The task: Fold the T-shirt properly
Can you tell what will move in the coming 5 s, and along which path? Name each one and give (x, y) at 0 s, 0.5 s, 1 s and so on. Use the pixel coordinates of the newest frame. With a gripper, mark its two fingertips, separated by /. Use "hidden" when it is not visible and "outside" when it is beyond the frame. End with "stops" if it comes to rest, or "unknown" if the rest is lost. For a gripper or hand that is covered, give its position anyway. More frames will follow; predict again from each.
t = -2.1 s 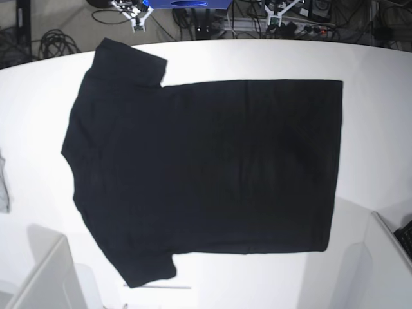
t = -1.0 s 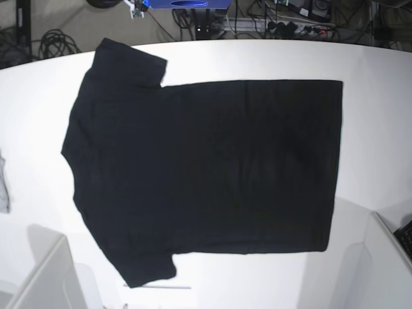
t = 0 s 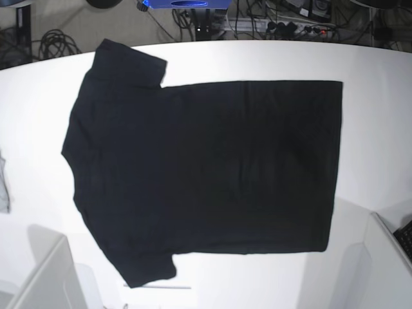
robot's left gripper: outside (355, 1)/(355, 1) (386, 40)/(386, 40) (382, 55)/(381, 55) (396, 81)/(365, 85) (388, 92)/(361, 97) (385, 85)/(359, 91) (366, 89)/(343, 97) (344, 97)/(321, 104) (325, 103)/(316, 106) (320, 101)/(320, 101)
robot's right gripper: outside (82, 18)/(82, 18) (67, 71)/(67, 71) (83, 99)/(78, 96) (77, 94)/(64, 83) (89, 88)/(76, 79) (105, 84)/(91, 76) (100, 80)/(99, 79) (100, 80)/(100, 80) (100, 81)/(100, 80) (93, 77)/(93, 77)

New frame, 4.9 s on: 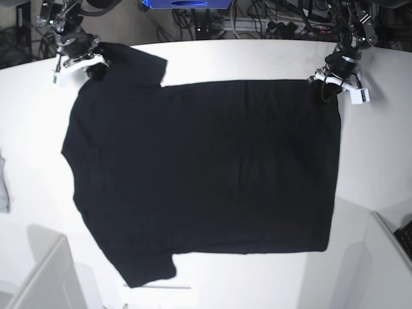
black T-shirt: (196, 164) (198, 154) (200, 140) (201, 149) (202, 157) (203, 164) (204, 168) (204, 171) (204, 173) stops
robot's left gripper: (320, 103)/(320, 104) (319, 87)/(319, 87) (326, 77)/(325, 77) (326, 92)/(325, 92) (332, 101)/(332, 101) (335, 108)/(335, 108) (333, 122)/(333, 122) (334, 125)/(334, 125) (335, 138)/(335, 138) (338, 148)/(337, 148) (337, 149)/(337, 149)
robot's right gripper: (95, 79)/(95, 79) (89, 70)/(89, 70) (88, 65)/(87, 65) (83, 86)/(83, 86) (83, 112)/(82, 112) (85, 138)/(84, 138) (88, 143)/(88, 143) (92, 155)/(91, 155) (96, 165)/(96, 165) (98, 165)/(98, 165) (100, 165)/(100, 164)

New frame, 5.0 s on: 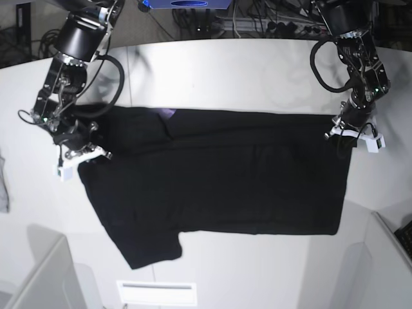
black T-shirt: (204, 176) (204, 176) (204, 176) (204, 176) (204, 176) (204, 176) (204, 176) (204, 170) (204, 160) (205, 141) (206, 125)
robot's left gripper: (337, 149)/(337, 149) (340, 154)/(336, 156) (349, 171)/(333, 184) (368, 142)/(351, 153) (363, 114)/(349, 127) (359, 129)/(348, 143) (353, 135)/(342, 148) (343, 134)/(342, 135) (347, 117)/(346, 118) (347, 92)/(346, 92) (349, 81)/(347, 81)
robot's right gripper: (100, 165)/(100, 164) (103, 167)/(98, 164) (94, 179)/(85, 173) (69, 150)/(58, 137) (88, 116)/(81, 100) (86, 123)/(80, 107) (82, 123)/(78, 111) (81, 115)/(81, 114) (74, 102)/(74, 101) (65, 85)/(65, 84) (62, 77)/(62, 76)

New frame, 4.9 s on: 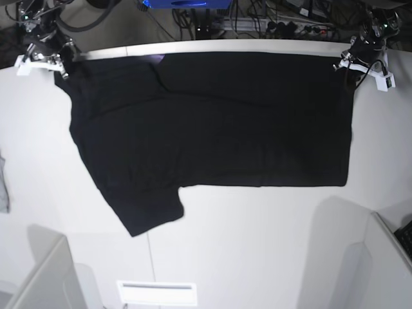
robot's left gripper: (349, 83)/(348, 83) (348, 76)/(347, 77) (355, 73)/(343, 79) (403, 89)/(383, 101) outside/(401, 140) (406, 167)/(381, 175) (391, 181)/(367, 186) (395, 182)/(370, 188) (395, 182)/(370, 187) (390, 168)/(366, 174) (374, 167)/(350, 170)
robot's right gripper: (62, 77)/(62, 76) (63, 71)/(63, 70) (63, 72)/(60, 62) (33, 96)/(29, 85) (47, 154)/(41, 145) (64, 189)/(55, 179) (100, 210)/(84, 199) (115, 215)/(97, 209) (124, 213)/(107, 206) (130, 207)/(124, 206) (126, 206)/(125, 205)

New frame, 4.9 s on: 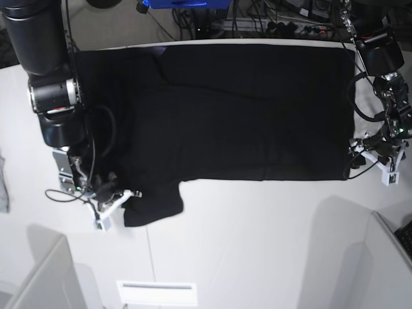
black T-shirt: (206, 120) (206, 120) (206, 120) (206, 120) (206, 120) (206, 121) (207, 124) (207, 124) (208, 118) (210, 112) (210, 106)
robot's left gripper: (377, 166)/(353, 169) (366, 171)/(344, 177) (353, 178)/(330, 181) (340, 180)/(336, 181) (336, 183)/(335, 183) (339, 189)/(338, 189) (355, 183)/(354, 183) (353, 180)/(352, 180) (360, 168)/(359, 168) (360, 159)/(358, 159) (357, 145)/(356, 145)
robot's right gripper: (126, 205)/(126, 205) (126, 206)/(125, 206) (126, 206)/(125, 206) (125, 206)/(125, 206) (126, 207)/(125, 207) (118, 211)/(117, 211) (116, 210)/(115, 210) (108, 208)/(107, 208) (98, 194)/(98, 194) (94, 186)/(94, 186) (90, 169)/(90, 169)

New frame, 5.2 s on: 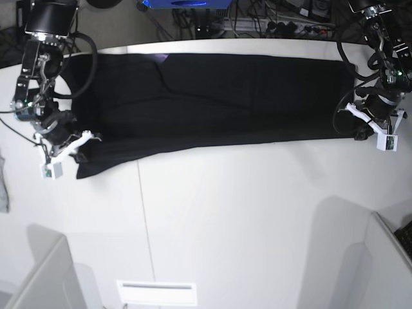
black T-shirt: (210, 104) (209, 100) (208, 95) (207, 95) (207, 95) (207, 95) (207, 95) (207, 104) (207, 121) (205, 131) (205, 131)
robot's left gripper: (356, 140)/(355, 140) (354, 133)/(353, 133) (353, 123)/(352, 123) (353, 116)/(352, 116) (352, 113)/(350, 113) (365, 113)/(338, 109) (337, 109)/(337, 109) (335, 114)/(335, 114) (334, 135)/(334, 135) (346, 155)/(346, 155) (363, 141)/(363, 141)
robot's right gripper: (86, 164)/(85, 164) (77, 143)/(76, 143) (81, 125)/(80, 124) (84, 110)/(83, 110) (88, 104)/(87, 103) (87, 104)/(74, 101) (88, 102)/(88, 102) (92, 111)/(92, 111) (90, 139)/(90, 139) (83, 159)/(83, 159) (82, 147)/(82, 147)

